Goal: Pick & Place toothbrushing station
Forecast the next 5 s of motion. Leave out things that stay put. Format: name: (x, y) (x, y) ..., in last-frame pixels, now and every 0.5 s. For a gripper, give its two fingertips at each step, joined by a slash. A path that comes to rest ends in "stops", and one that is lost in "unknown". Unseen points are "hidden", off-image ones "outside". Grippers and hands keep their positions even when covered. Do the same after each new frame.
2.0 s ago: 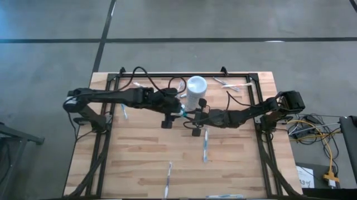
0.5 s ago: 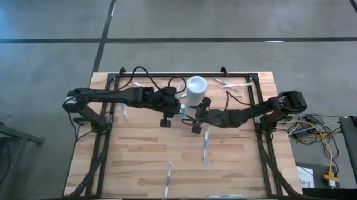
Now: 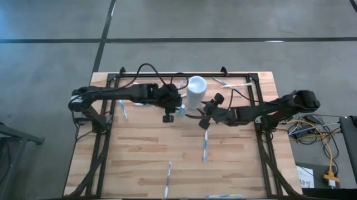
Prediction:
robot's left gripper: (179, 104)/(179, 108) (183, 106)/(182, 110) (181, 105)/(180, 109) (182, 106)/(181, 110) (182, 107)/(182, 111) (181, 108)/(181, 111) (181, 104)/(180, 112) (165, 103)/(166, 109) (147, 103)/(147, 103) (153, 107)/(153, 107) (160, 109)/(160, 109)
robot's right gripper: (197, 108)/(201, 103) (200, 108)/(203, 104) (200, 108)/(202, 104) (200, 108)/(202, 104) (200, 108)/(202, 104) (199, 108)/(201, 105) (199, 110)/(200, 107) (199, 111)/(200, 108) (194, 112)/(194, 112) (189, 117)/(189, 117) (189, 118)/(189, 118)

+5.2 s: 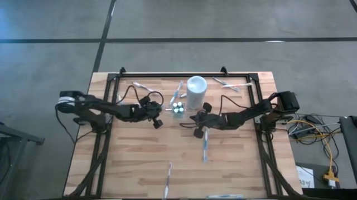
blue and white toothbrush: (148, 104) (148, 104) (150, 104) (150, 104) (148, 104) (149, 104) (148, 100) (151, 96) (159, 110) (166, 120) (171, 120)
robot's left gripper: (162, 110)/(162, 110) (165, 111)/(165, 112) (151, 104)/(151, 105) (147, 104)/(147, 106) (146, 100)/(146, 107) (146, 105)/(146, 108) (145, 100)/(145, 100) (154, 101)/(154, 101) (164, 117)/(164, 117) (170, 120)/(170, 120) (173, 120)/(173, 120)
robot's right gripper: (190, 117)/(190, 117) (190, 116)/(190, 116) (189, 119)/(189, 119) (187, 126)/(188, 121) (187, 128)/(187, 121) (187, 128)/(187, 121) (187, 128)/(187, 121) (184, 131)/(184, 124) (183, 126)/(182, 117) (174, 124)/(174, 115) (172, 122)/(172, 114)

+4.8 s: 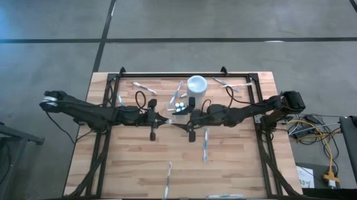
blue and white toothbrush: (170, 121) (172, 119) (173, 113) (173, 107) (169, 102) (167, 101) (168, 103) (167, 104) (166, 106) (166, 109) (166, 112)
robot's left gripper: (172, 121)/(172, 121) (175, 122)/(175, 122) (172, 121)/(172, 122) (159, 124)/(159, 127) (152, 129)/(152, 129) (151, 129)/(151, 130) (151, 129)/(151, 129) (152, 128)/(152, 129) (152, 128)/(151, 129) (150, 126)/(150, 126) (150, 124)/(150, 125)
robot's right gripper: (172, 123)/(172, 114) (172, 120)/(172, 114) (172, 117)/(172, 116) (170, 105)/(170, 105) (166, 95)/(166, 95) (165, 96)/(165, 96) (165, 99)/(165, 99) (165, 101)/(167, 96) (192, 109)/(192, 104) (223, 110)/(223, 109) (224, 114)/(224, 114)

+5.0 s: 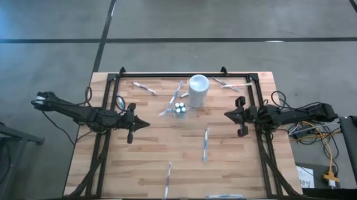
purple and white toothbrush: (144, 88) (144, 88) (144, 88) (144, 88) (144, 89) (143, 90) (144, 83) (152, 77) (169, 88) (186, 99) (196, 105)
robot's left gripper: (150, 124)/(150, 125) (139, 107)/(139, 107) (131, 104)/(130, 104) (141, 90)/(141, 94) (145, 86)/(143, 92) (143, 92)/(142, 94) (144, 82)/(144, 82) (150, 77)/(150, 77) (175, 104)/(175, 104) (194, 105)/(194, 105) (196, 104)/(196, 104)

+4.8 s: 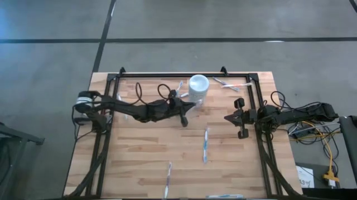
robot's left gripper: (195, 103)/(195, 103) (195, 104)/(195, 104) (195, 104)/(195, 104) (195, 104)/(195, 105) (195, 104)/(197, 108) (188, 98)/(190, 105) (159, 105)/(159, 105) (148, 106)/(148, 106) (145, 110)/(145, 110) (143, 115)/(143, 115) (138, 115)/(138, 115)
robot's right gripper: (224, 118)/(224, 118) (225, 117)/(225, 117) (225, 117)/(225, 117) (225, 117)/(225, 117) (225, 117)/(225, 117) (225, 116)/(225, 116) (224, 115)/(224, 115) (224, 115)/(224, 115) (223, 121)/(223, 121) (224, 120)/(224, 120) (220, 130)/(220, 130)

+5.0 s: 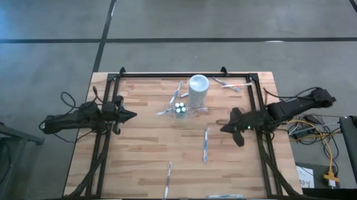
blue and white toothbrush: (206, 145) (206, 145) (206, 145) (206, 145) hidden (206, 145) (205, 144) hidden (187, 148) (176, 130) (165, 122)
robot's left gripper: (138, 115)/(138, 115) (139, 115)/(139, 116) (139, 113)/(139, 114) (139, 113)/(139, 114) (141, 115)/(141, 116) (141, 114)/(141, 115) (140, 113)/(140, 114) (140, 113)/(140, 114) (139, 112)/(139, 113) (142, 118)/(142, 121) (155, 115)/(153, 125)
robot's right gripper: (220, 130)/(220, 130) (222, 138)/(223, 137) (220, 157)/(224, 152) (211, 156)/(211, 147) (207, 150)/(203, 143) (204, 151)/(199, 146) (208, 153)/(202, 149) (206, 155)/(205, 155) (188, 154)/(188, 154) (174, 131)/(174, 130) (161, 122)/(161, 122)

